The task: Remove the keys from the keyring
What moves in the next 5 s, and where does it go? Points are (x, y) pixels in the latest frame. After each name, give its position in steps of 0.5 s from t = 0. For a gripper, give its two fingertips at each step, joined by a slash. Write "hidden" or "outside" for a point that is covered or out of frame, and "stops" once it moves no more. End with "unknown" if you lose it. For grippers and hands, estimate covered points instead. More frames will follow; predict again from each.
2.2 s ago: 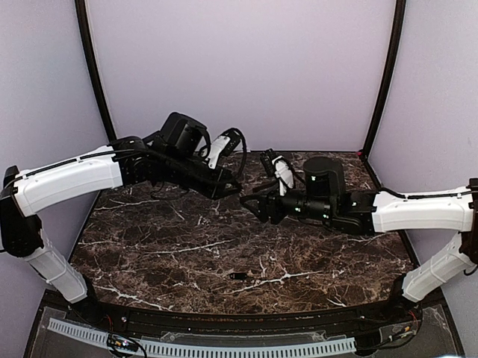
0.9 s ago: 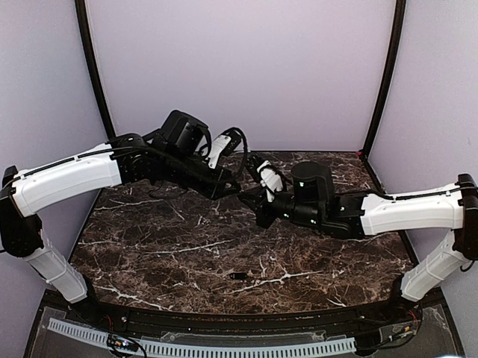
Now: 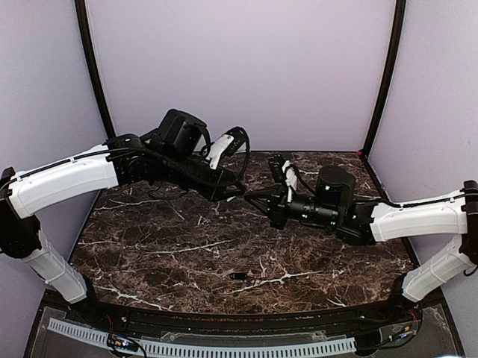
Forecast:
silver key: (232, 198) (235, 200) (234, 200) (229, 198) (227, 196) (227, 196) (228, 197) (226, 201) (223, 201) stops
robot's left gripper: (241, 189)/(242, 189) (246, 191)/(246, 192) (245, 191)/(246, 192) (239, 187)/(239, 187) (237, 186)/(237, 186) (237, 186)/(237, 186) (238, 187)/(239, 187) (238, 194)/(238, 194) (234, 192)/(235, 192) stops
robot's right gripper: (247, 196)/(247, 196) (252, 197)/(252, 197) (253, 197)/(253, 197) (247, 195)/(247, 195) (246, 194)/(246, 194) (246, 194)/(246, 194) (246, 193)/(246, 193) (244, 196)/(246, 193) (248, 195)/(253, 187) (239, 200)/(242, 198) (237, 202)/(237, 202)

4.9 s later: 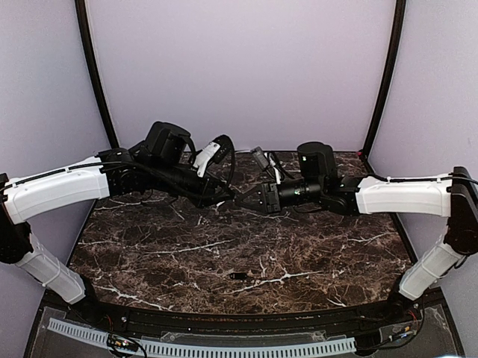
silver key: (221, 203) (222, 203) (218, 204) (213, 204) hidden hidden hidden (230, 215) (237, 212) (241, 210) (243, 204)
robot's left gripper: (233, 195)/(233, 196) (232, 196)/(233, 196) (230, 198)/(231, 198) (223, 195)/(224, 196) (227, 204)/(228, 205) (232, 208)/(232, 209) (234, 210)/(234, 211) (242, 205)/(243, 205) (248, 203)/(249, 203) (252, 204)/(252, 204) (247, 204)/(247, 204)
robot's right gripper: (237, 202)/(238, 201) (241, 201)/(241, 201) (241, 191)/(241, 191) (234, 186)/(238, 183) (240, 211)/(248, 205) (235, 222)/(238, 219) (234, 220)/(234, 220) (245, 213)/(245, 213) (251, 205)/(251, 205) (255, 202)/(255, 202) (254, 199)/(254, 199)

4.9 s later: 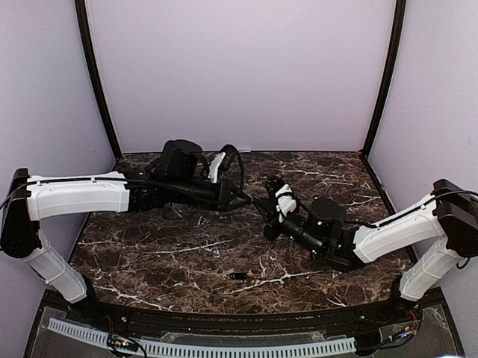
silver key: (243, 203) (242, 210) (241, 222) (226, 228) (221, 241) (217, 253) stops
robot's left gripper: (249, 202)/(250, 202) (249, 204)/(249, 204) (254, 223)/(255, 223) (233, 224)/(234, 224) (222, 260)/(223, 260) (214, 262)/(218, 262) (204, 247)/(220, 250) (185, 226)/(203, 227) (185, 220)/(204, 221) (160, 183)/(179, 181) (133, 163)/(154, 163)
robot's right gripper: (255, 198)/(255, 198) (253, 197)/(253, 197) (255, 191)/(255, 191) (265, 185)/(265, 185) (264, 219)/(264, 219) (263, 228)/(263, 228) (256, 235)/(256, 235) (234, 250)/(234, 250) (230, 245)/(239, 242) (280, 191)/(297, 187) (305, 198)/(320, 194)

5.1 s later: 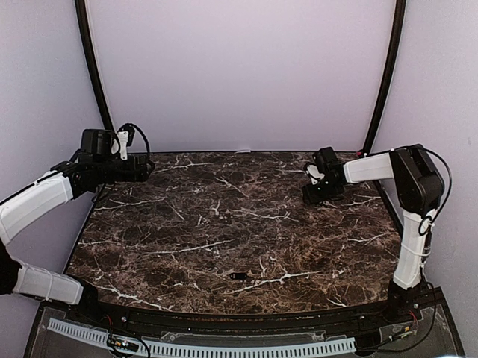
keyring with key and black tag: (318, 201) (318, 201) (318, 201) (318, 201) (314, 195) (298, 177) (274, 160) (262, 159) (257, 158) (256, 161) (258, 168)
robot's left gripper: (135, 166)/(154, 166) (136, 169)/(156, 170) (136, 169)/(156, 170) (136, 168)/(156, 169) (139, 168)/(157, 169) (194, 168)/(207, 177) (242, 178)/(250, 187) (244, 166)/(253, 175) (247, 166)/(255, 174) (253, 167)/(258, 172) (256, 170)/(256, 170)
robot's right gripper: (306, 199)/(321, 195) (311, 198)/(322, 195) (314, 198)/(323, 195) (322, 196)/(323, 196) (321, 188)/(321, 188) (293, 167)/(293, 167) (275, 149)/(275, 149) (261, 147)/(261, 147) stops

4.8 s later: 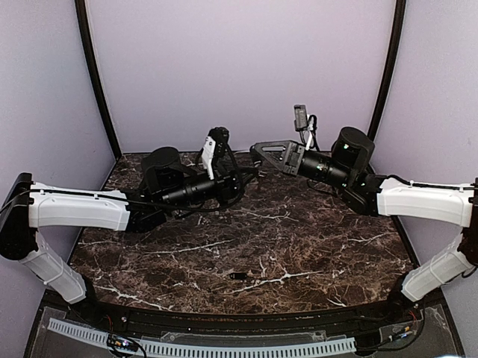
keyring with key and black tag: (257, 163) (260, 178) (257, 185) (253, 183) (253, 186) (255, 186) (251, 185) (247, 187) (246, 199) (250, 202) (256, 210)
robot's left gripper: (255, 170)/(256, 171) (254, 174)/(255, 174) (251, 176)/(252, 176) (249, 178)/(249, 178) (249, 179)/(249, 179) (249, 181)/(250, 181) (248, 180)/(248, 180) (228, 175)/(237, 172) (236, 179)/(236, 191) (257, 192)/(248, 214) (262, 206)/(257, 214)
robot's right gripper: (256, 147)/(256, 147) (258, 149)/(261, 150) (273, 182)/(279, 178) (253, 206)/(256, 200) (243, 207)/(251, 199) (244, 198)/(253, 190) (245, 187)/(245, 187) (246, 187)/(246, 186) (248, 198)/(248, 197) (253, 199)/(253, 199) (258, 209)/(258, 209)

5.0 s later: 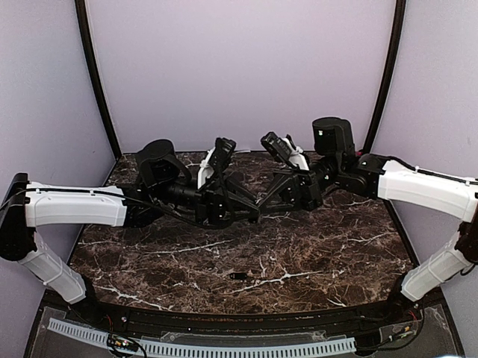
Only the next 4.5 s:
keyring with key and black tag: (255, 210) (261, 209) (261, 214) (260, 218) (259, 226) (256, 230) (250, 236) (250, 234) (256, 232) (257, 232)
robot's left gripper: (262, 206)/(258, 213) (256, 211)/(256, 212) (253, 210)/(253, 211) (250, 210)/(250, 211) (246, 217)/(246, 218) (244, 218)/(244, 219) (245, 218)/(246, 219) (244, 222)/(245, 223) (246, 229)/(246, 230) (247, 230)/(247, 231)
robot's right gripper: (258, 208)/(258, 208) (262, 211)/(262, 211) (263, 213)/(263, 213) (263, 217)/(263, 217) (257, 230)/(257, 230) (253, 235)/(253, 235) (248, 238)/(248, 238) (248, 236)/(248, 236) (251, 230)/(251, 230) (250, 232)/(250, 232)

